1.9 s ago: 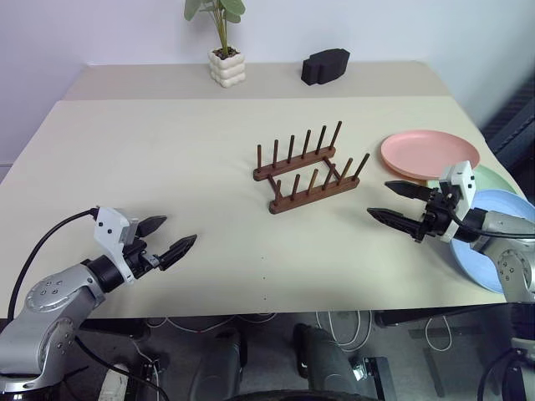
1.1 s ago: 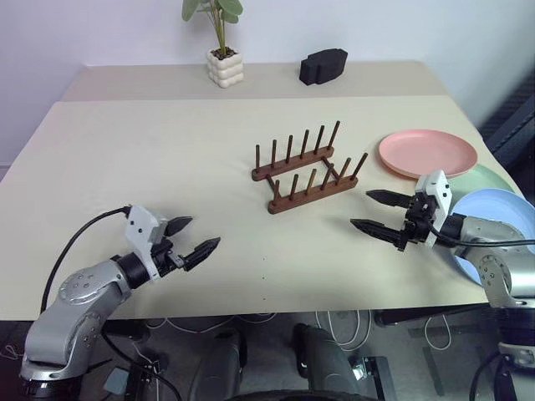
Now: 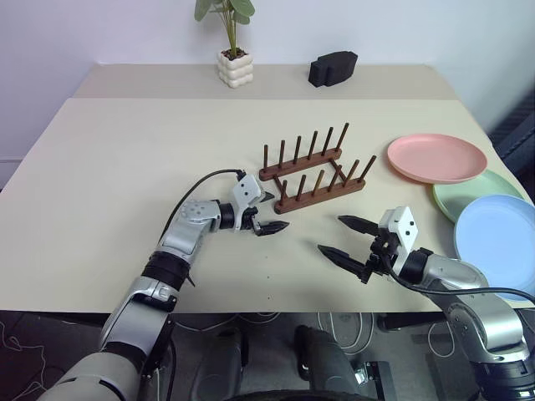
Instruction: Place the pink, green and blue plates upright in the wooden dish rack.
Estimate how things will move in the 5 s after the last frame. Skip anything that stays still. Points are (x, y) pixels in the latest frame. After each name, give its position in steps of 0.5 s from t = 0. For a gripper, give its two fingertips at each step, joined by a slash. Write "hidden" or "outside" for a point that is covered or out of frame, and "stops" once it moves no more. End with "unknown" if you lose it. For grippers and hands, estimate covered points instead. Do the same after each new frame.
wooden dish rack: (309, 171) (314, 175) (316, 185) (318, 195) (321, 203) (319, 196) (316, 186) stops
pink plate: (430, 155) (430, 155) (430, 155) (430, 155) (430, 155) (430, 155) (430, 155) (430, 155) (430, 155) (430, 155) (425, 142)
left gripper: (275, 196)/(290, 223) (284, 210)/(288, 217) (272, 220)/(275, 227) (260, 230)/(263, 237) (259, 244)/(262, 250) (281, 236)/(283, 241) (273, 218)/(276, 222) (266, 232)/(269, 235) (279, 239)/(281, 243) (288, 241)/(290, 246) (290, 237)/(293, 241)
right gripper: (338, 217)/(318, 245) (337, 221)/(316, 249) (346, 231)/(331, 250) (354, 241)/(346, 252) (361, 247)/(358, 251) (354, 228)/(352, 231) (349, 216)/(346, 219) (377, 205)/(363, 226) (400, 178)/(382, 202) (406, 166)/(398, 176) (400, 160)/(396, 165)

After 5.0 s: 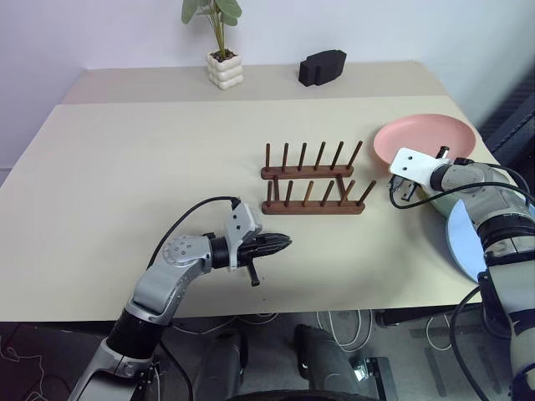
pink plate: (425, 142) (450, 61) (407, 91) (395, 109) (390, 124) (384, 140) (372, 153) stops
blue plate: (500, 241) (500, 241) (500, 241) (500, 241) (500, 241) (500, 241) (500, 241) (500, 241) (501, 242) (507, 246) (510, 250)
left gripper: (290, 237)/(293, 241) (289, 234)/(290, 239) (289, 234)/(291, 238) (289, 231)/(291, 235) (288, 230)/(291, 234) (288, 230)/(290, 234) (293, 231)/(294, 235) (298, 233)/(300, 237) (300, 232)/(301, 237) (295, 230)/(297, 235) (293, 230)/(296, 235)
right gripper: (400, 160)/(396, 165) (448, 51)/(444, 53) (435, 69)/(430, 72) (427, 82)/(423, 85) (417, 96)/(412, 98) (405, 112)/(400, 114) (435, 133)/(416, 139) (466, 160)/(434, 176) (449, 167)/(418, 190) (429, 162)/(408, 186) (418, 162)/(407, 183)

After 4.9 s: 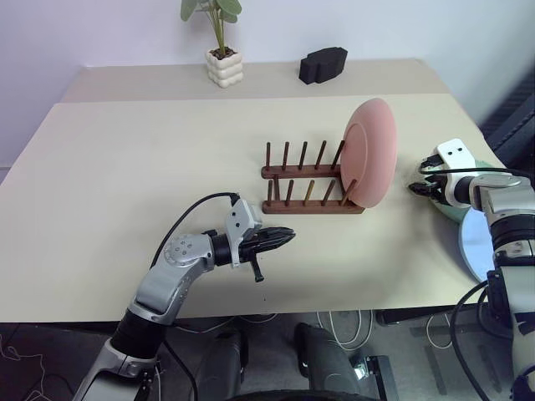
green plate: (470, 192) (448, 169) (445, 135) (447, 68) (373, 27) (348, 79) (336, 110) (332, 126) (328, 143) (328, 153) (329, 154)
left gripper: (293, 230)/(296, 235) (293, 230)/(296, 235) (294, 229)/(296, 234) (295, 228)/(297, 233) (290, 224)/(293, 229) (275, 216)/(278, 221) (270, 213)/(272, 217) (271, 214)/(274, 218) stops
right gripper: (420, 164)/(408, 186) (411, 157)/(403, 168) (416, 136)/(411, 139) (424, 66)/(418, 68) (381, 18)/(373, 21) (363, 60)/(357, 62) (354, 83)/(349, 84) (350, 93)/(344, 94) (346, 103)/(340, 104) (351, 99)/(341, 96) (359, 92)/(349, 90)

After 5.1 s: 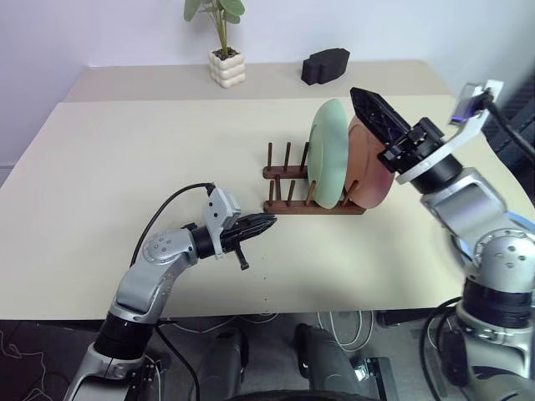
blue plate: (509, 256) (513, 259) (516, 261) (506, 197) (488, 90) (440, 4) (375, 46) (311, 88) (296, 115) (293, 135) (290, 156)
left gripper: (275, 215)/(278, 219) (290, 227)/(292, 231) (305, 239)/(307, 244) (303, 237)/(305, 242) (296, 232)/(298, 237) (285, 226)/(288, 231) (273, 221)/(275, 226) (260, 217)/(262, 221) (257, 215)/(259, 220) stops
right gripper: (360, 90)/(351, 89) (412, 159)/(389, 166) (464, 227)/(428, 244) (463, 189)/(436, 203) (452, 94)/(436, 103) (415, 29)/(407, 34) (366, 54)/(360, 58) (317, 79)/(312, 81) (304, 101)/(299, 103) (300, 118)/(295, 120) (297, 120)/(290, 120)

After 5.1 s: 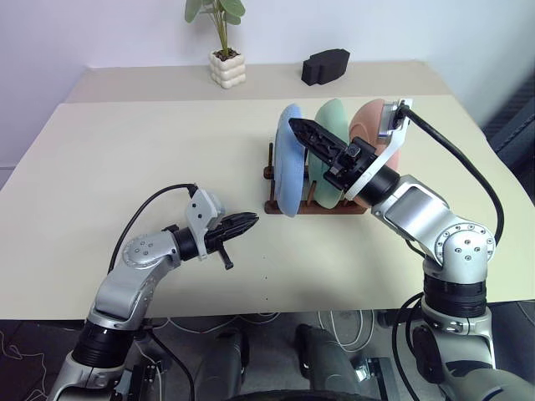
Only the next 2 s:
left gripper: (257, 214)/(259, 218) (257, 214)/(259, 218) (245, 209)/(247, 213) (232, 205)/(236, 208) (221, 209)/(224, 211)
right gripper: (297, 120)/(288, 119) (294, 113)/(285, 112) (385, 134)/(366, 140) (476, 155)/(447, 169) (437, 178)/(411, 193)

